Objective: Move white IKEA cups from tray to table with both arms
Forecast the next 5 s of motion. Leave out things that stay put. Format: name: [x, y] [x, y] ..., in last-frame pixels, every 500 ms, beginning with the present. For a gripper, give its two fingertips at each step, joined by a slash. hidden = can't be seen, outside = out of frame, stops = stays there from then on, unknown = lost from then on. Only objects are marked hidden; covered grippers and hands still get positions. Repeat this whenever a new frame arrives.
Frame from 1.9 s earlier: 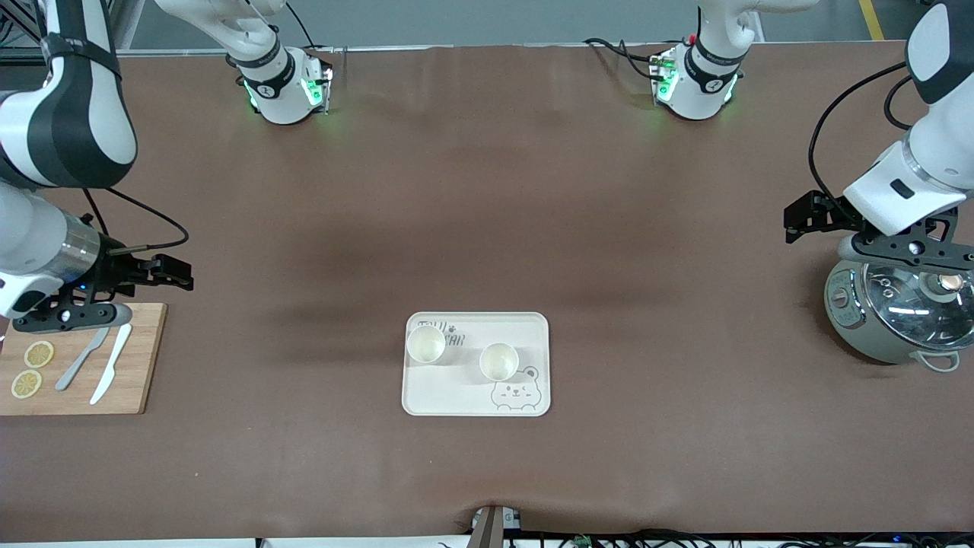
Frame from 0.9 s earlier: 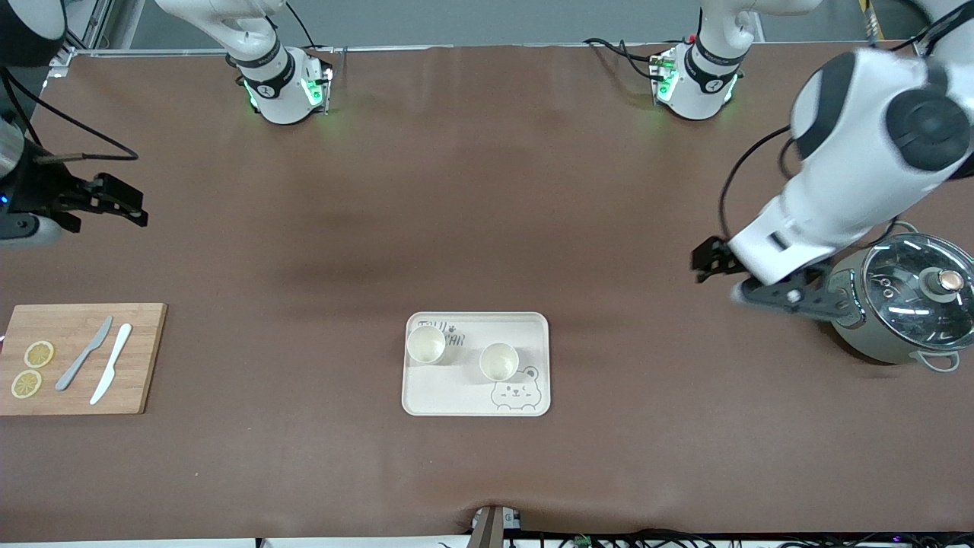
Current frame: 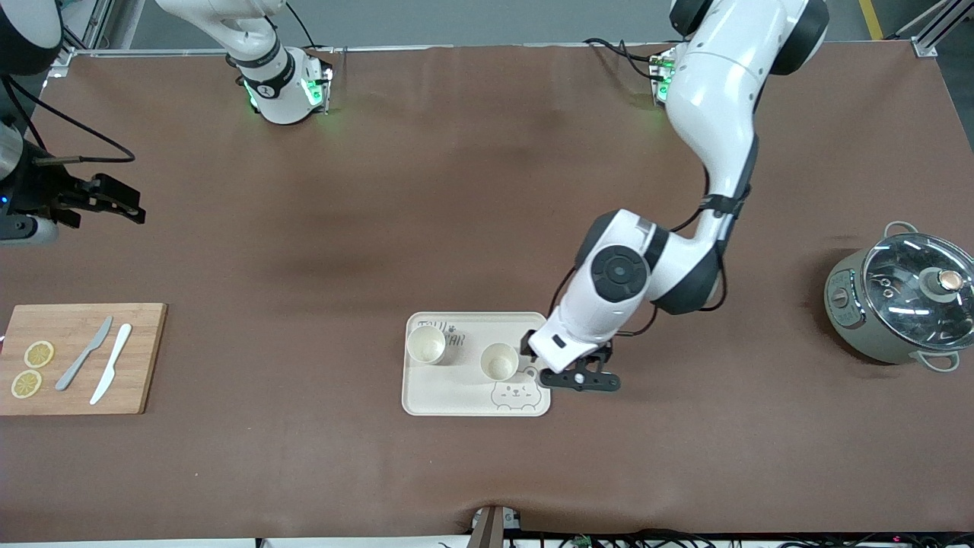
white cup: [426, 344] [426, 344] [426, 344] [426, 344] [426, 344] [426, 344] [426, 344] [425, 346] [420, 351] [415, 357] [350, 369]
white cup: [499, 361] [499, 361] [499, 361] [499, 361] [499, 361] [500, 360] [507, 352] [528, 341] [587, 319] [646, 297] [671, 276]
robot's left gripper: [534, 357]/[580, 362] [510, 355]/[554, 359] [508, 365]/[552, 369] [500, 365]/[543, 369] [495, 361]/[537, 365] [506, 362]/[519, 363] [512, 364]/[513, 364] [538, 342]/[540, 342] [613, 318]/[615, 318] [667, 303]/[668, 303] [699, 278]/[700, 279]
robot's right gripper: [82, 223]/[142, 218] [131, 269]/[186, 263] [182, 299]/[231, 294] [275, 319]/[321, 320] [341, 328]/[385, 332] [361, 334]/[402, 340] [385, 332]/[424, 340] [397, 337]/[426, 344] [412, 342]/[414, 342] [407, 353]/[408, 354] [332, 373]/[333, 373]

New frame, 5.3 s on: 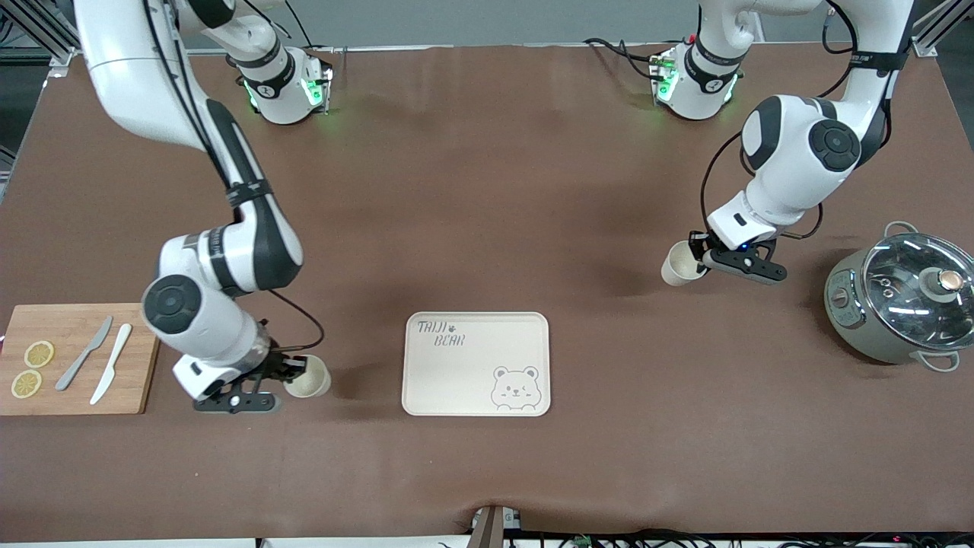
white cup: [307, 376] [250, 378] [227, 377] stops
white cup: [682, 263] [677, 267] [674, 277] [672, 283] stops
robot's left gripper: [699, 270]/[700, 270] [692, 273]/[694, 274] [687, 285]/[688, 285] [686, 288]/[687, 288] [684, 291]/[686, 292] [674, 289]/[691, 293] [668, 274]/[709, 285] [691, 261]/[736, 269] [710, 258]/[763, 264] [756, 235]/[817, 241] [794, 216]/[856, 221]
robot's right gripper: [287, 378]/[288, 378] [226, 383]/[228, 383] [197, 384]/[199, 384] [207, 380]/[209, 379] [205, 379]/[215, 377] [189, 382]/[226, 374] [180, 387]/[221, 378] [149, 378]/[194, 368] [99, 334]/[149, 322] [57, 285]/[112, 275] [45, 257]/[101, 246]

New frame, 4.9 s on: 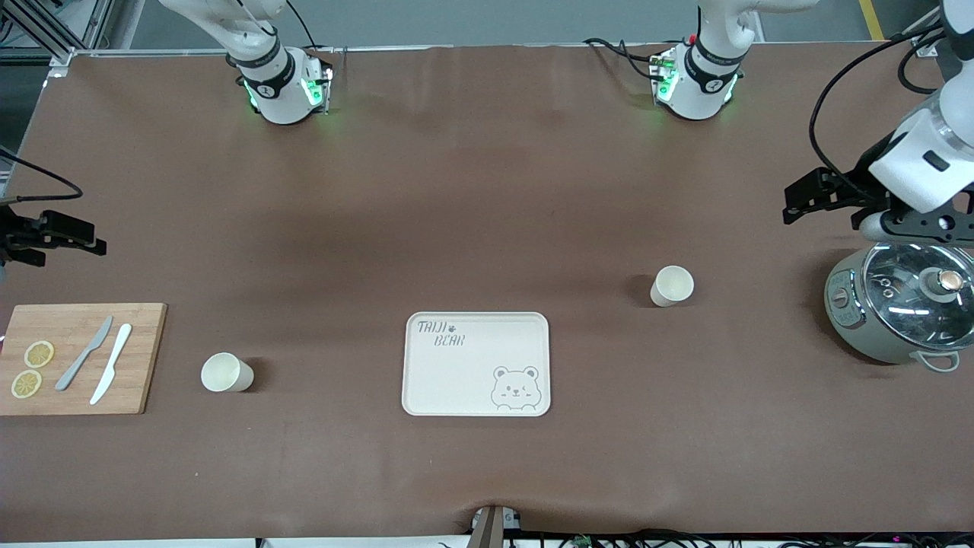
robot's left gripper: [787, 219]/[849, 224] [791, 213]/[854, 219] [789, 220]/[853, 225] [785, 225]/[849, 230] [787, 228]/[851, 234] [786, 229]/[850, 234] [782, 232]/[846, 238] stops
robot's right gripper: [47, 260]/[103, 249] [39, 256]/[97, 246] [33, 252]/[92, 243] [32, 249]/[91, 242] [34, 249]/[94, 242] [47, 239]/[107, 231] [50, 228]/[111, 220] [49, 223]/[110, 215] [59, 222]/[120, 212] stops

